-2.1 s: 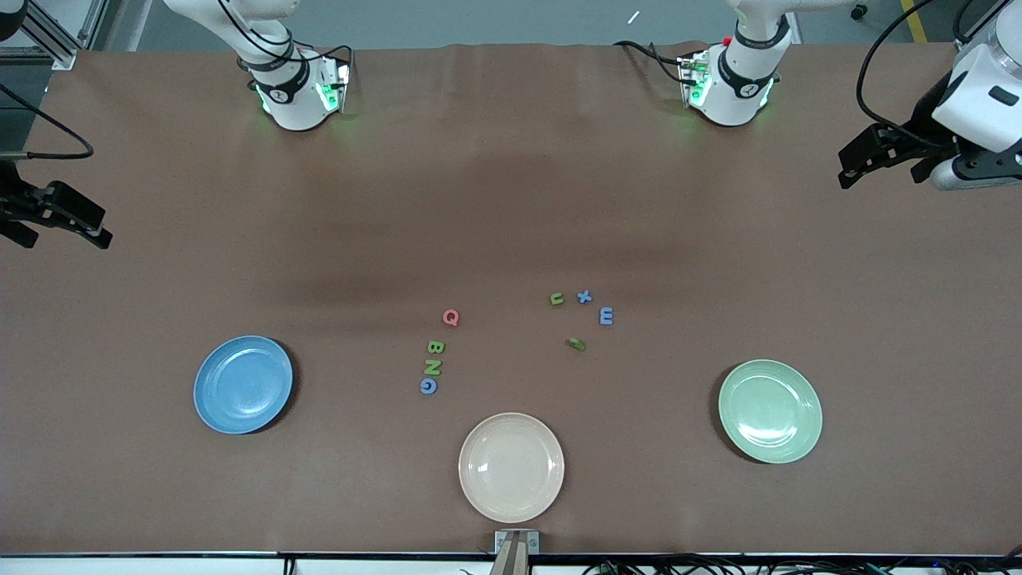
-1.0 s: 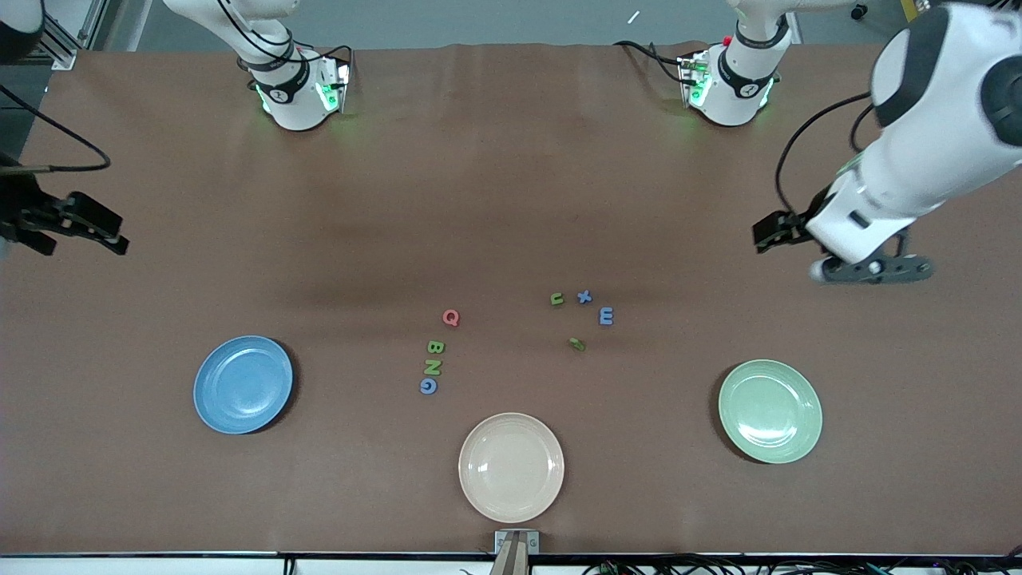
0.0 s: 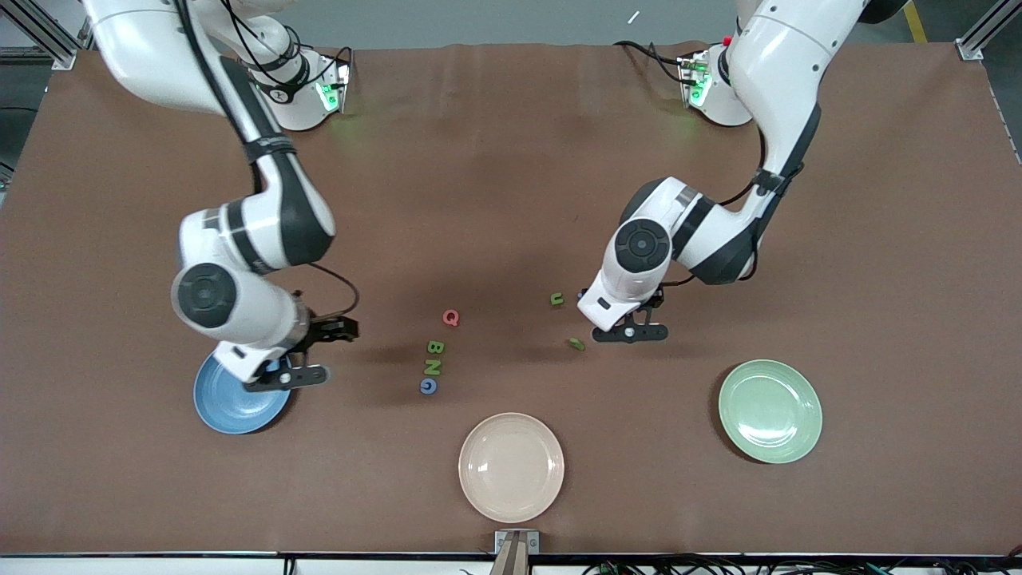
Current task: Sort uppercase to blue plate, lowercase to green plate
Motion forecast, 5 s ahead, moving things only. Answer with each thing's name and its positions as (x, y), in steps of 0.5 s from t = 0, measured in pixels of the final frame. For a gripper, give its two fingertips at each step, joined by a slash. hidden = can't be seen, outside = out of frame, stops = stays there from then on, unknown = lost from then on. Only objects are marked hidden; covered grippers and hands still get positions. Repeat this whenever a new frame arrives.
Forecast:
red letter Q: (450, 318) (450, 318) (450, 318) hidden hidden (415, 342) (296, 375) (230, 375) stops
robot's left gripper: (599, 309)/(636, 307) (592, 315)/(621, 314) (594, 315)/(618, 314) (599, 319)/(610, 318) (613, 335)/(626, 334) (683, 373)/(696, 370) (758, 393)/(770, 389) (759, 400)/(780, 395) (685, 396)/(728, 387) (603, 374)/(634, 359) (567, 359)/(589, 340)
robot's right gripper: (303, 342)/(351, 336) (400, 324)/(444, 324) (435, 308)/(475, 311) (440, 311)/(470, 314) (449, 315)/(464, 316) (415, 334)/(431, 336) (291, 366)/(307, 366) (222, 370)/(241, 367) (231, 379)/(273, 370) (346, 361)/(388, 355) (416, 355)/(456, 346)

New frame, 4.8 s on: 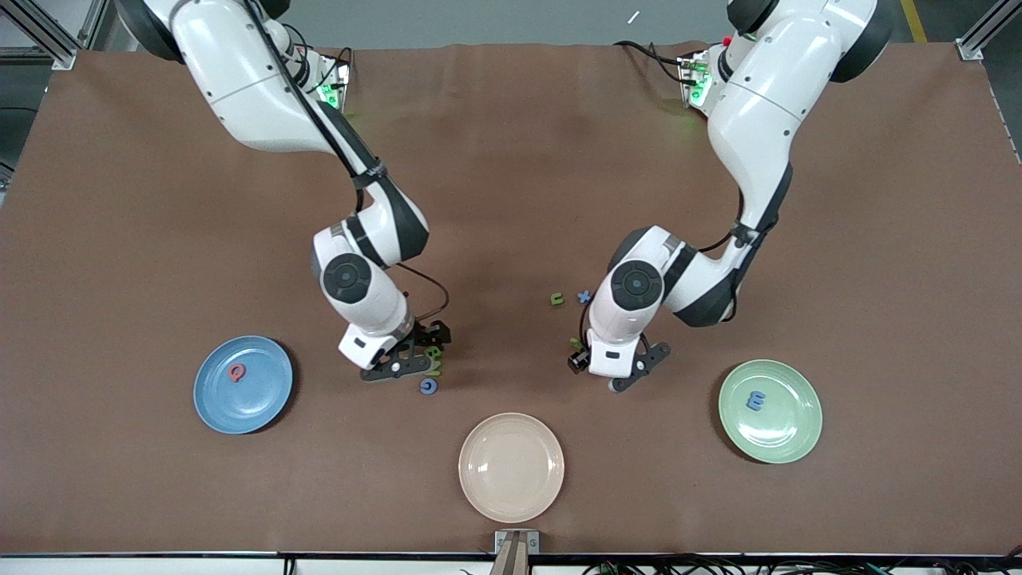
green letter B: (433, 353) hidden hidden hidden hidden hidden (254, 393) stops
green letter p: (577, 343) hidden hidden hidden hidden hidden (786, 396) stops
robot's left gripper: (581, 366)/(606, 347) (568, 356)/(585, 340) (575, 353)/(583, 345) (583, 354)/(586, 351) (651, 386)/(654, 383) (755, 403)/(759, 400) (785, 399)/(789, 396) (779, 396)/(798, 382) (733, 371)/(754, 358) (663, 340)/(686, 327) (592, 314)/(615, 305)
robot's right gripper: (401, 355)/(442, 347) (417, 357)/(455, 350) (425, 357)/(448, 352) (423, 360)/(438, 357) (348, 380)/(364, 378) (259, 393)/(275, 389) (246, 396)/(284, 383) (317, 387)/(361, 380) (392, 369)/(435, 370) (419, 362)/(457, 365) (420, 368)/(447, 369)

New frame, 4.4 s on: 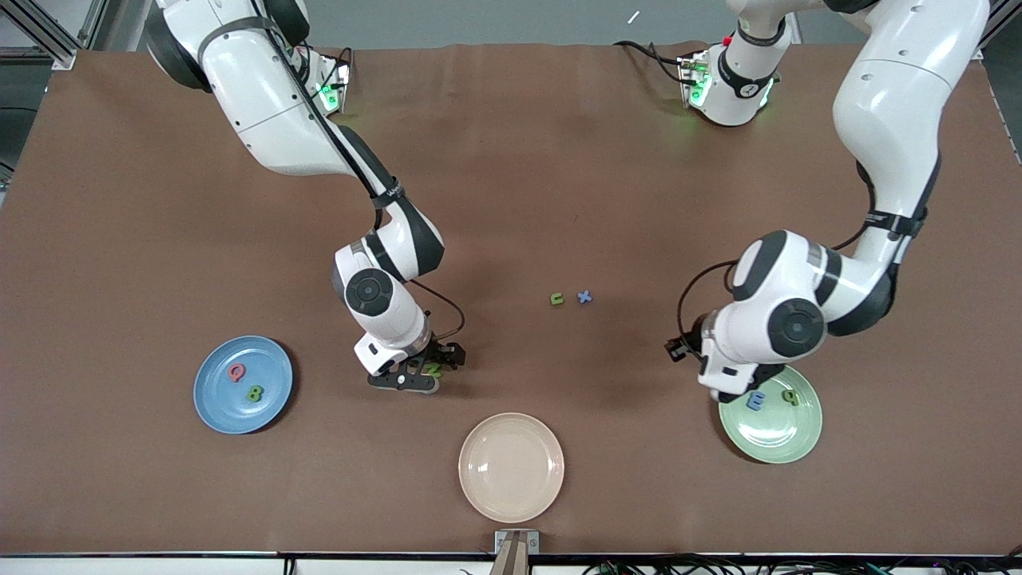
green letter N: (433, 371) (427, 373) (422, 376) (402, 380) (323, 390) hidden hidden hidden (262, 363) stops
blue letter x: (584, 295) hidden hidden hidden hidden hidden hidden hidden hidden (776, 385) (776, 385)
robot's left gripper: (672, 345)/(695, 331) (596, 316)/(619, 307) (580, 308)/(603, 300) (573, 301)/(595, 295) (575, 299)/(594, 293) (578, 299)/(590, 295) (603, 330)/(613, 325) (678, 377)/(688, 370) (761, 391)/(771, 385) (763, 390)/(791, 376) (692, 370)/(732, 353)
robot's right gripper: (418, 362)/(457, 366) (420, 368)/(448, 369) (425, 371)/(441, 371) (399, 380)/(414, 381) (285, 384)/(302, 383) (243, 370)/(261, 366) (247, 380)/(289, 372) (332, 393)/(376, 386) (394, 393)/(435, 386) (414, 390)/(452, 385) (419, 393)/(443, 390)

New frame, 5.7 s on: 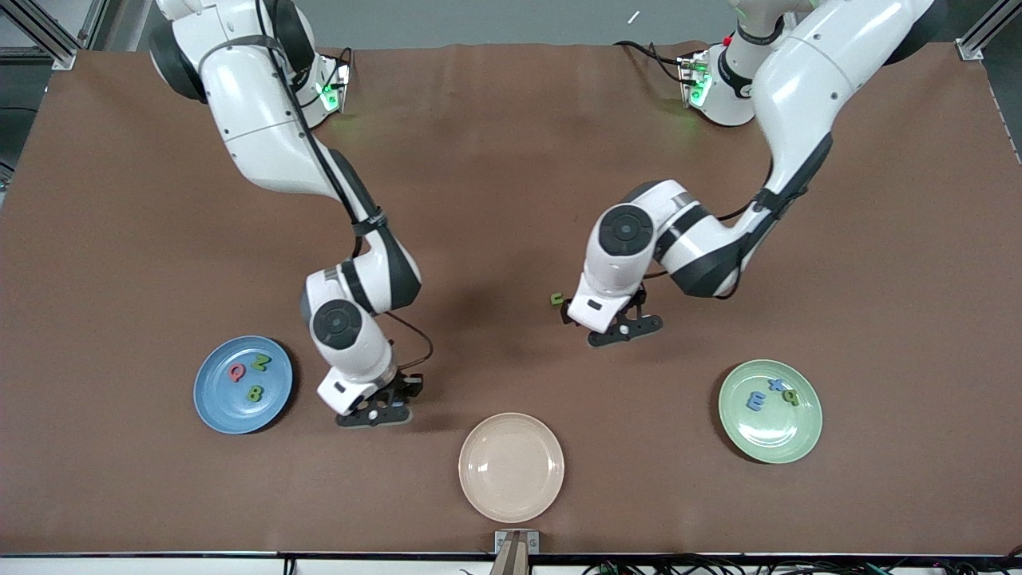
green letter u: (557, 299) hidden hidden hidden hidden hidden hidden hidden (738, 390) stops
robot's left gripper: (578, 321)/(620, 310) (562, 312)/(598, 301) (551, 307)/(581, 297) (548, 303)/(574, 295) (550, 302)/(566, 297) (564, 323)/(575, 318) (637, 375)/(649, 371) (731, 403)/(743, 399) (756, 399)/(777, 392) (784, 382)/(834, 368) (870, 359)/(929, 341)
robot's right gripper: (388, 401)/(404, 399) (283, 407)/(301, 405) (250, 387)/(266, 383) (249, 382)/(283, 375) (190, 393)/(238, 383) (114, 367)/(170, 355) (50, 309)/(113, 300) (45, 269)/(110, 261) (40, 252)/(106, 246) (22, 233)/(91, 227) (42, 220)/(107, 218)

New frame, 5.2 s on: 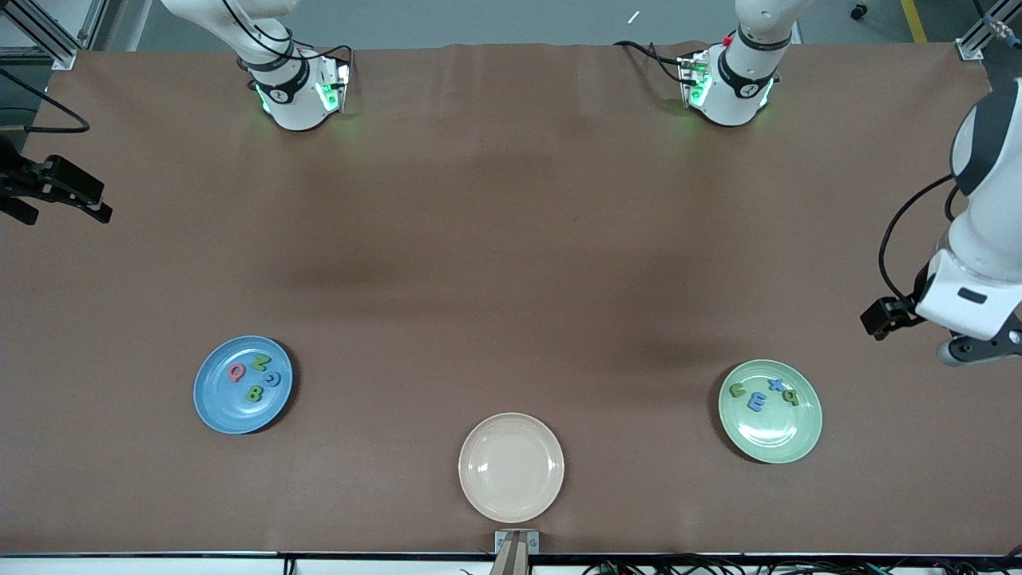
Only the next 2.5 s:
robot's left gripper: (878, 337)/(946, 322) (886, 278)/(960, 268) (884, 216)/(955, 205) (867, 183)/(932, 177) (851, 178)/(921, 174) (860, 178)/(931, 173)

